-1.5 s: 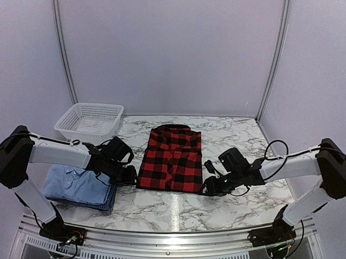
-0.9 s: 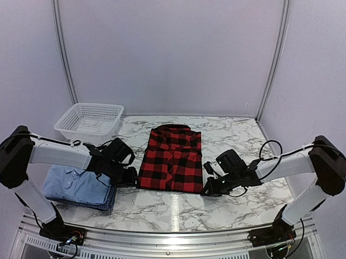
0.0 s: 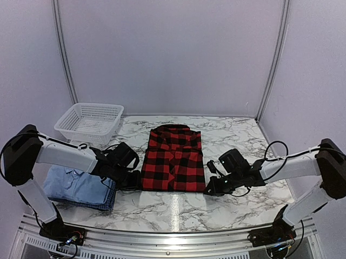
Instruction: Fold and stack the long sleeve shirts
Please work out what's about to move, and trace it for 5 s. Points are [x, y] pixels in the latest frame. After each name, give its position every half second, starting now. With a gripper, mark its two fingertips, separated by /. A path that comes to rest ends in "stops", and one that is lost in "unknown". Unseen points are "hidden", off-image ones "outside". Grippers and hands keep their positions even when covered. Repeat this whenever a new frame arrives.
red and black plaid shirt: [174, 159] [175, 151] [176, 144] [174, 150] [174, 152] [174, 149] stops
robot's left gripper: [140, 189]/[142, 188] [143, 176]/[143, 176] [151, 134]/[151, 134] [151, 142]/[151, 142] [145, 147]/[145, 147] [148, 129]/[148, 129] [147, 136]/[147, 136] [145, 136]/[150, 134] [140, 134]/[148, 130] [149, 141]/[156, 138] [147, 147]/[155, 144]
robot's right gripper: [204, 192]/[204, 192] [205, 179]/[205, 179] [201, 127]/[201, 127] [196, 142]/[196, 142] [203, 142]/[203, 142] [198, 129]/[198, 129] [198, 132]/[198, 132] [200, 131]/[203, 132] [187, 135]/[189, 136] [197, 165]/[198, 165] [188, 141]/[190, 142]

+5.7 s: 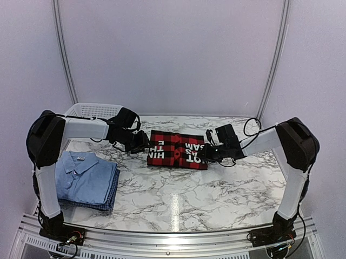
red and black plaid shirt: [177, 150] [177, 150] [177, 150] [179, 150] [180, 151] [180, 151] [179, 152] [158, 150] [141, 144] [136, 140] [134, 138]
robot's left gripper: [144, 150]/[152, 146] [144, 154]/[153, 150] [147, 159]/[156, 155] [152, 158]/[156, 156] [147, 156]/[155, 152] [152, 152]/[161, 148] [159, 153]/[159, 153] [139, 142]/[139, 142] [124, 128]/[124, 128] [125, 125]/[125, 125] [125, 120]/[126, 120]
robot's right gripper: [197, 155]/[200, 156] [201, 150]/[204, 151] [202, 156]/[207, 156] [204, 159]/[208, 160] [205, 159]/[209, 159] [205, 159]/[209, 159] [205, 158]/[209, 159] [180, 165]/[184, 165] [154, 164]/[159, 164] [161, 146]/[161, 146] [154, 156]/[154, 156]

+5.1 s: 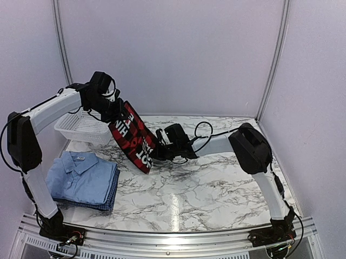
red and black plaid shirt: [134, 137] [142, 141] [157, 148] [178, 157] [183, 159] [183, 159] [184, 160] stops
robot's left gripper: [126, 118]/[126, 118] [144, 116]/[145, 116] [158, 129]/[158, 129] [198, 153]/[213, 150] [157, 125]/[173, 119] [147, 160]/[162, 157] [161, 171]/[167, 169] [146, 166]/[157, 163] [150, 160]/[157, 157] [154, 158]/[157, 157] [155, 158]/[157, 157]
robot's right gripper: [150, 156]/[150, 156] [139, 156]/[140, 156] [172, 153]/[174, 155] [219, 138]/[226, 141] [208, 151]/[217, 153] [205, 158]/[212, 159] [204, 158]/[207, 158] [207, 151]/[214, 151] [201, 152]/[207, 151] [202, 154]/[207, 154] [198, 153]/[204, 152]

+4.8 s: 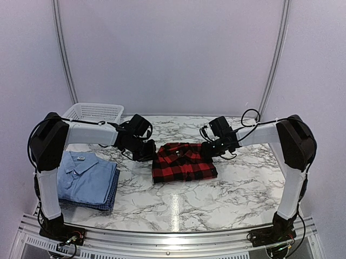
red and black plaid shirt: [184, 162] [184, 162] [184, 159] [184, 158] [183, 159] [183, 159] [183, 160] [183, 161] [183, 161] [185, 161] [201, 163]
robot's left gripper: [155, 158]/[157, 157] [156, 157]/[157, 156] [161, 147]/[161, 147] [163, 145]/[163, 145] [151, 145]/[159, 143] [158, 150]/[162, 149] [164, 171]/[165, 170] [156, 164]/[160, 163] [131, 146]/[140, 142] [121, 148]/[130, 143] [118, 146]/[127, 142]
robot's right gripper: [200, 154]/[206, 153] [201, 153]/[202, 153] [206, 142]/[206, 142] [210, 148]/[210, 148] [206, 149]/[214, 148] [185, 151]/[191, 150] [180, 171]/[189, 169] [180, 165]/[193, 163] [153, 153]/[166, 151] [146, 153]/[156, 155] [155, 157]/[164, 158]

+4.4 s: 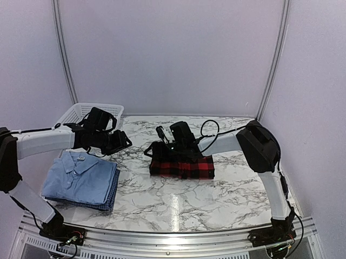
red and black plaid shirt: [183, 161] [199, 162] [220, 164] [235, 164] stops
light blue collared shirt: [81, 179] [81, 179] [81, 179] [81, 179] [81, 179] [81, 179] [80, 179] [79, 179] [84, 177] [118, 166] [136, 158]
navy checked shirt: [83, 186] [83, 186] [83, 186] [83, 186] [83, 186] [83, 186] [82, 186] [82, 186] [86, 184] [119, 173] [138, 165]
robot's left gripper: [121, 148]/[131, 144] [118, 146]/[127, 142] [116, 152]/[126, 147] [114, 155]/[127, 150] [110, 161]/[123, 157] [99, 154]/[112, 147] [88, 150]/[101, 143] [86, 150]/[99, 144] [84, 149]/[97, 143] [86, 149]/[100, 144] [99, 151]/[114, 147]
robot's right gripper: [145, 154]/[156, 155] [153, 156]/[162, 158] [191, 154]/[199, 157] [201, 154]/[210, 156] [171, 157]/[181, 158] [120, 185]/[134, 186] [97, 189]/[113, 193] [100, 189]/[104, 190] [107, 187]/[108, 187] [144, 176]/[145, 176] [160, 166]/[170, 167]

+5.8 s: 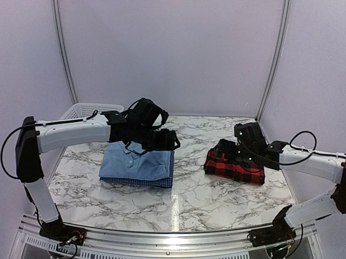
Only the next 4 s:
red and black plaid shirt: [235, 164] [235, 164] [235, 164] [235, 164] [235, 162] [233, 153] [211, 140] [167, 140] [136, 145]
robot's left gripper: [164, 147]/[179, 146] [194, 156]/[209, 157] [200, 158]/[214, 159] [203, 163]/[214, 163] [212, 165]/[214, 164] [218, 149]/[218, 149] [191, 126]/[191, 126] [131, 120]/[131, 120] [110, 138]/[110, 138]
robot's right gripper: [215, 148]/[234, 154] [256, 156]/[269, 166] [257, 163]/[267, 171] [254, 165]/[261, 170] [256, 166]/[256, 166] [254, 151]/[254, 151] [228, 133]/[228, 133] [171, 130]/[171, 130] [155, 142]/[155, 142]

